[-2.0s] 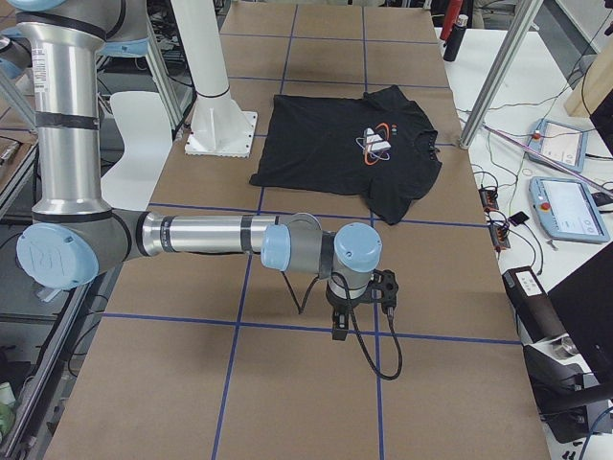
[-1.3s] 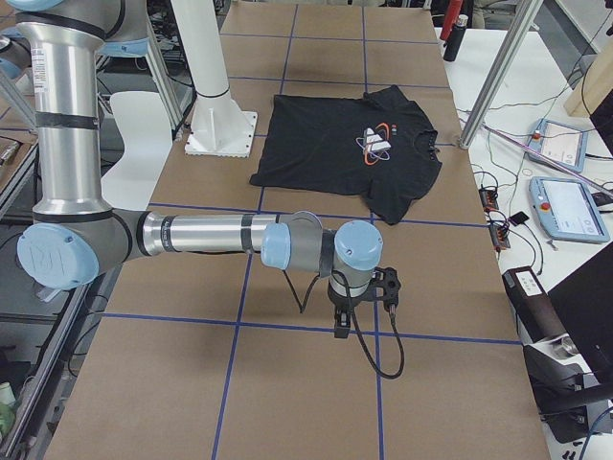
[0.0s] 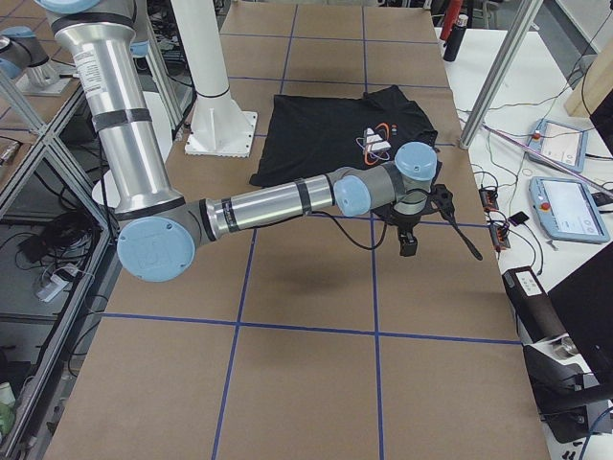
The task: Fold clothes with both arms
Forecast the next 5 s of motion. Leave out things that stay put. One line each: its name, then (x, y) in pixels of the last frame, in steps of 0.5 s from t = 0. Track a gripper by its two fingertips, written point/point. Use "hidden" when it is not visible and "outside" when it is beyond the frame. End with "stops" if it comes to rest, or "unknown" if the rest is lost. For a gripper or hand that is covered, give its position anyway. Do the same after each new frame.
robot's left gripper: outside/(379, 3) (391, 1)/(384, 8) (389, 19)/(386, 24) (392, 31)/(391, 36) stops
robot's right gripper: (395, 225)/(403, 253) (405, 215)/(414, 240) (403, 202)/(411, 225) (397, 200)/(404, 220) (394, 209)/(400, 226) (393, 211)/(398, 226) (392, 212)/(397, 227) (391, 212)/(396, 227) (392, 216)/(395, 226) (391, 219)/(394, 228) (393, 223)/(393, 223)

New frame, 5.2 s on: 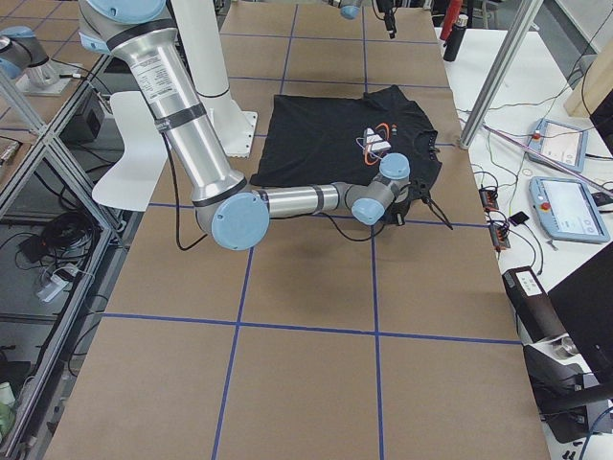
robot's left gripper: (393, 34)/(391, 39) (393, 34)/(391, 39) (393, 34)/(391, 39) (393, 34)/(391, 39) (393, 34)/(392, 39) (398, 49)/(397, 54) (396, 73)/(396, 79) (393, 84)/(392, 90) stops
robot's right gripper: (395, 220)/(395, 220) (399, 193)/(399, 193) (396, 158)/(396, 158) (399, 143)/(399, 143) (402, 142)/(403, 146) (400, 120)/(401, 137) stops

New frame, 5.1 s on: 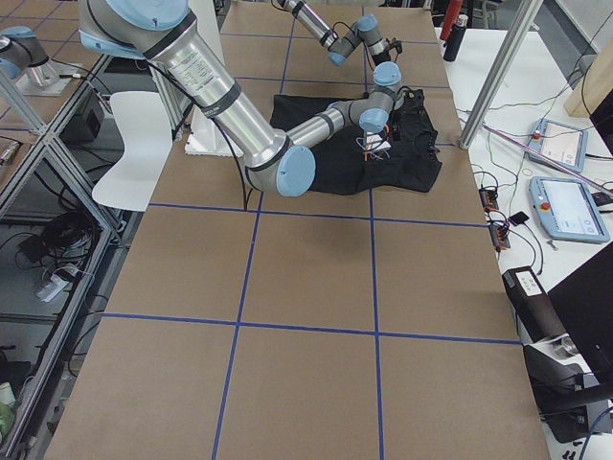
robot's left gripper: (393, 87)/(393, 90) (394, 88)/(394, 88) (396, 86)/(396, 86) (394, 96)/(394, 96) (406, 117)/(406, 117) (405, 121)/(405, 121) (404, 120)/(407, 121) (387, 106)/(391, 107) (359, 82)/(362, 81) (344, 66)/(347, 65) (341, 62)/(343, 61)
robot's right gripper: (397, 119)/(398, 139) (398, 120)/(398, 140) (398, 121)/(398, 141) (396, 122)/(396, 143) (394, 123)/(394, 143) (394, 126)/(394, 147) (394, 127)/(394, 148) (382, 130)/(382, 152) (354, 141)/(350, 163) (313, 155)/(308, 176) (279, 157)/(274, 178)

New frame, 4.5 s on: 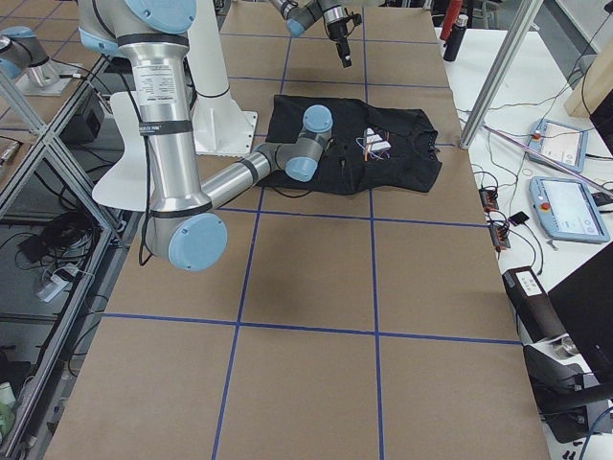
robot's left gripper: (344, 66)/(347, 65) (341, 62)/(343, 61) (341, 62)/(343, 60) (341, 62)/(343, 60) (341, 61)/(343, 60) (341, 61)/(343, 60) (341, 61)/(343, 60) (341, 61)/(343, 60) (341, 62)/(343, 60) (325, 72)/(328, 71) (295, 82)/(297, 84)
robot's right gripper: (313, 155)/(308, 176) (279, 157)/(274, 178) (268, 162)/(263, 182) (265, 164)/(260, 184) (263, 165)/(258, 185) (262, 169)/(258, 185) (261, 170)/(257, 185) (256, 176)/(256, 177) (258, 174)/(258, 175) (260, 163)/(260, 164) (260, 157)/(260, 157)

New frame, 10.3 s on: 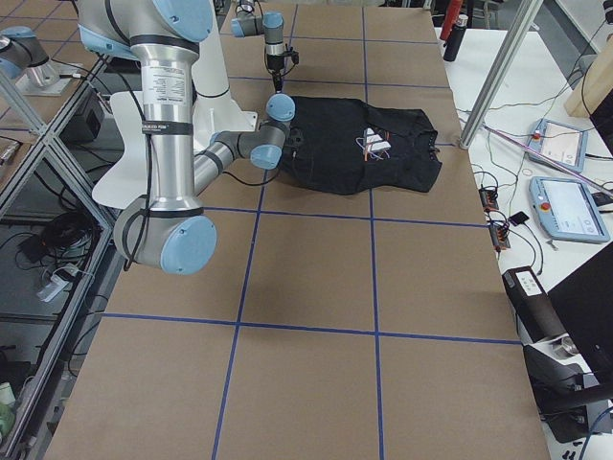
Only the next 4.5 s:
black printed T-shirt: (353, 145) (353, 145) (354, 145) (354, 145) (350, 144) (338, 140) (325, 137) (321, 136) (330, 136) (347, 137)
robot's left gripper: (277, 96)/(278, 98) (276, 97)/(277, 99) (275, 97)/(276, 100) (275, 98)/(275, 99) (275, 97)/(275, 97) (270, 84)/(270, 84) (249, 71)/(249, 71) (245, 66)/(245, 66) (280, 61)/(280, 61) (318, 55)/(318, 55)
robot's right gripper: (265, 151)/(265, 152) (265, 151)/(265, 152) (265, 151)/(265, 152) (266, 151)/(266, 152) (267, 151)/(267, 152) (262, 150)/(261, 151) (243, 151)/(243, 151) (245, 153)/(244, 153) (282, 149)/(282, 150) (318, 156)/(318, 157)

